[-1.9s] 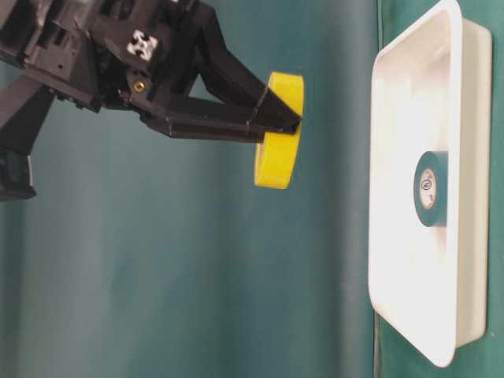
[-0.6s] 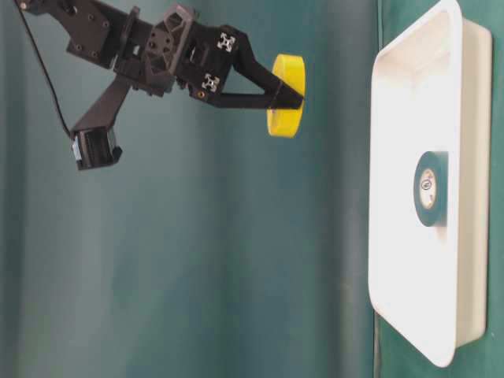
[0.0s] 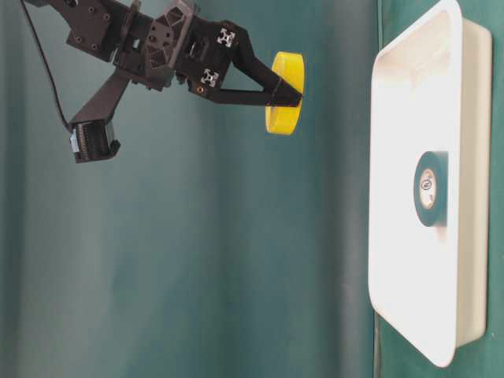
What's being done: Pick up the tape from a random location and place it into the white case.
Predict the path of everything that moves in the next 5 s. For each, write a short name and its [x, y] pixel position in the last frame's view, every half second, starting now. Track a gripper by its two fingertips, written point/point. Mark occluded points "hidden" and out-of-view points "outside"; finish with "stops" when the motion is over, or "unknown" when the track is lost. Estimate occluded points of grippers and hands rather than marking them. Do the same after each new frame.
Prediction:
yellow tape roll: [285, 93] [313, 96] [341, 99] [370, 104] [396, 99] [413, 94] [437, 95] stops
right gripper: [301, 100]/[297, 98] [331, 103]/[327, 101] [361, 107]/[356, 104] [392, 111]/[386, 109] [420, 107]/[413, 105] [426, 103]/[418, 102] [429, 111]/[408, 108] [389, 100]/[370, 97] [340, 88]/[322, 88] [341, 94]/[315, 99] [310, 69]/[285, 71]

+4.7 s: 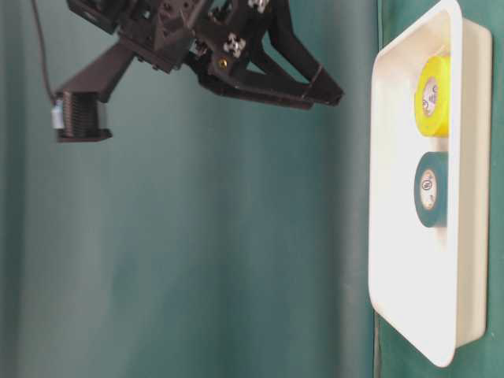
right gripper: [341, 97]/[313, 104] [290, 51]/[267, 51] outside outside outside outside outside outside outside outside outside
left gripper: outside outside outside outside outside outside outside outside [311, 356]/[296, 318] [280, 152]/[283, 161] outside

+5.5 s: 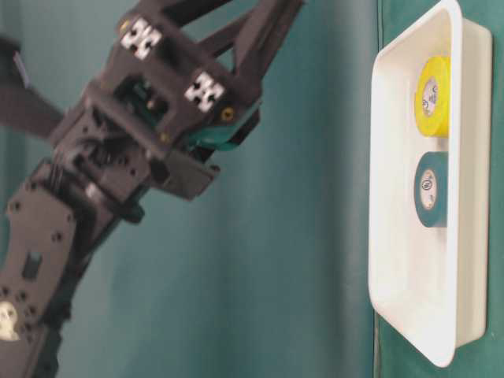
left gripper: outside [369, 0]/[344, 13] [366, 0]/[343, 12] [375, 0]/[349, 16] [386, 0]/[358, 13] outside outside outside outside outside outside

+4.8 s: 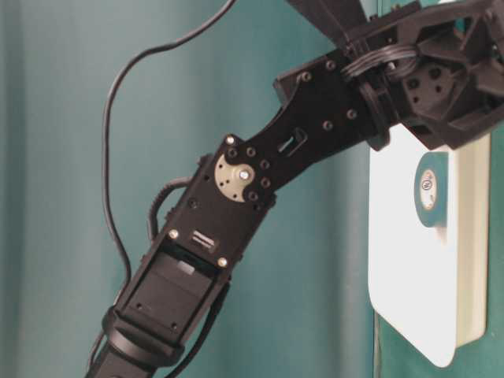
red tape roll: hidden hidden [360, 25] [330, 28] [299, 32] [283, 33] [281, 34] [284, 46] [253, 153] [244, 300] [244, 347]
left gripper: outside outside [386, 0]/[370, 20] [354, 2]/[341, 23] [322, 5]/[312, 27] [306, 6]/[297, 29] [304, 6]/[294, 29] [308, 21]/[299, 42] [273, 148]/[267, 150] [268, 324]/[254, 296] [270, 370]/[254, 343]

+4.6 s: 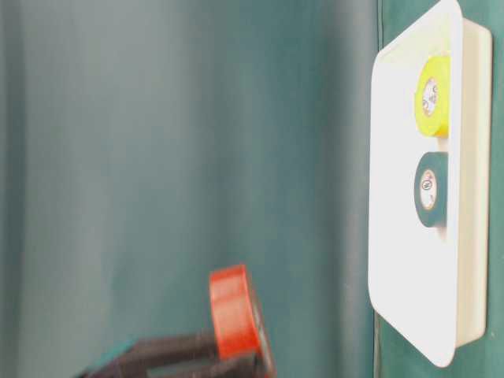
red tape roll: [243, 334] [244, 351] [244, 368] [242, 339] [240, 309] [239, 284] [239, 284] [265, 281] [335, 273] [390, 269] [413, 269]
left gripper: [269, 365]/[254, 328] [270, 371]/[254, 347] [270, 376]/[254, 365] [262, 340]/[251, 333] [254, 302]/[248, 301] [248, 271]/[246, 274] [248, 271]/[246, 274] [277, 268]/[273, 271] [352, 260]/[347, 262] [411, 254]/[404, 257] [435, 255]/[427, 257]

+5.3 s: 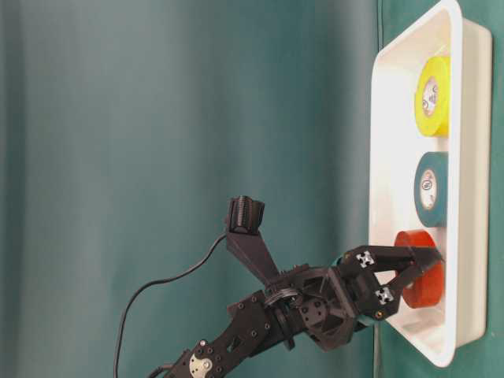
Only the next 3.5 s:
red tape roll: [420, 269] [433, 267] stops
left gripper: [442, 255]/[434, 257] [445, 243]/[425, 247] [405, 247]/[387, 248] [364, 250]/[349, 250] [346, 258]/[328, 253] [363, 275]/[331, 260] [278, 368]/[265, 338] outside

